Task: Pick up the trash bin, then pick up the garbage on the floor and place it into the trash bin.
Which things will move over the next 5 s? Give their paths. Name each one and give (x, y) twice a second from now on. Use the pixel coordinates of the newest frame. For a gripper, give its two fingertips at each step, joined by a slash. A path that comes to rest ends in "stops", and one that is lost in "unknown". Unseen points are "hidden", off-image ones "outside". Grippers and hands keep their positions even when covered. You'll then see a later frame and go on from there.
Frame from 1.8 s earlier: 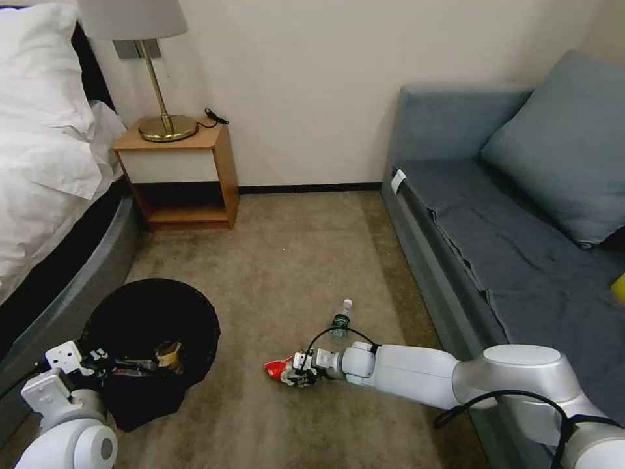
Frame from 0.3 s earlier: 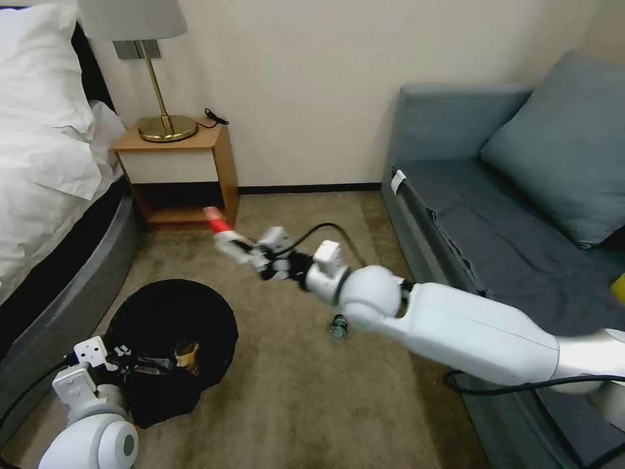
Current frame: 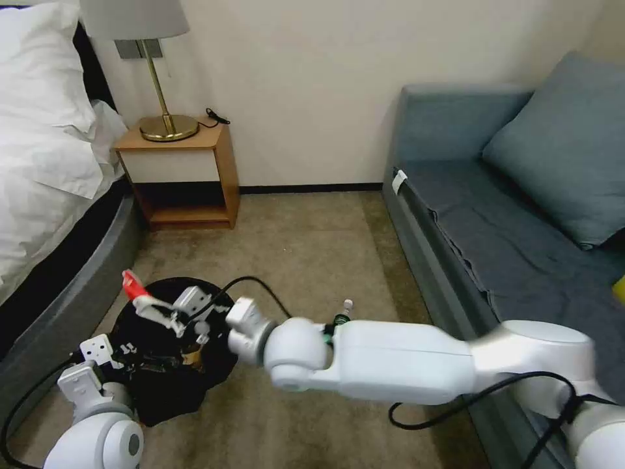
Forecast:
red and white wrapper: (145, 299) (166, 331) (179, 349) (179, 348) (177, 350) (177, 352) (174, 351) stops
plastic bottle with green label: (341, 322) (341, 322) (341, 322) (341, 322) (341, 322) (341, 322) (341, 322) (341, 322) (340, 322) (331, 302) (263, 256)
robot's right gripper: (159, 306)/(159, 307) (173, 320)/(164, 332) (186, 294)/(157, 327) (265, 217)/(227, 244) (322, 244)/(290, 252) (349, 279)/(319, 286) (354, 306)/(326, 315) (357, 313)/(330, 324) (350, 319)/(330, 327) (346, 321)/(340, 324) (284, 243)/(279, 244)

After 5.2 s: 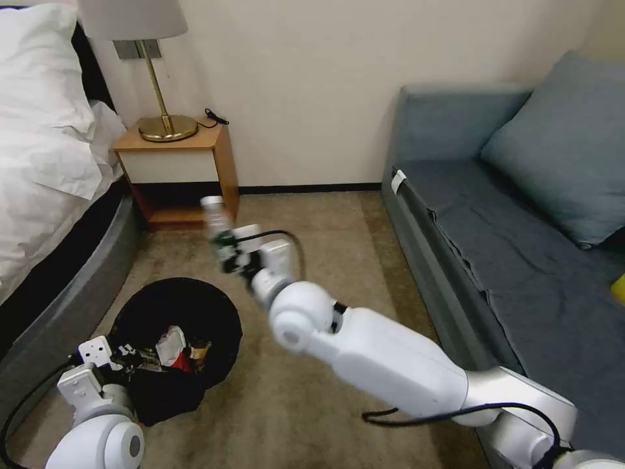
black trash bin: (176, 348) (178, 346) (179, 344) (182, 345) (188, 363) (195, 371) stops
red and white wrapper: (174, 350) (177, 348) (180, 347) (184, 348) (200, 366) (207, 375) stops
plastic bottle with green label: (222, 234) (217, 271) (212, 309) (208, 341) (227, 345) (230, 351) (228, 347) stops
robot's left gripper: (120, 341)/(122, 340) (123, 337)/(125, 337) (123, 335)/(125, 334) (128, 342)/(129, 341) (144, 366)/(145, 365) (152, 379)/(153, 378) (123, 366)/(147, 350) (116, 315)/(167, 306) (138, 302)/(190, 302) (143, 306)/(194, 306) (147, 305)/(197, 305)
robot's right gripper: (223, 241)/(217, 242) (179, 329)/(172, 333) (199, 318)/(178, 334) (212, 291)/(168, 320) (233, 264)/(188, 288) (252, 264)/(209, 285) (266, 262)/(224, 281) (390, 202)/(342, 212) (507, 248)/(442, 245) (488, 282)/(427, 278) (477, 288)/(418, 284)

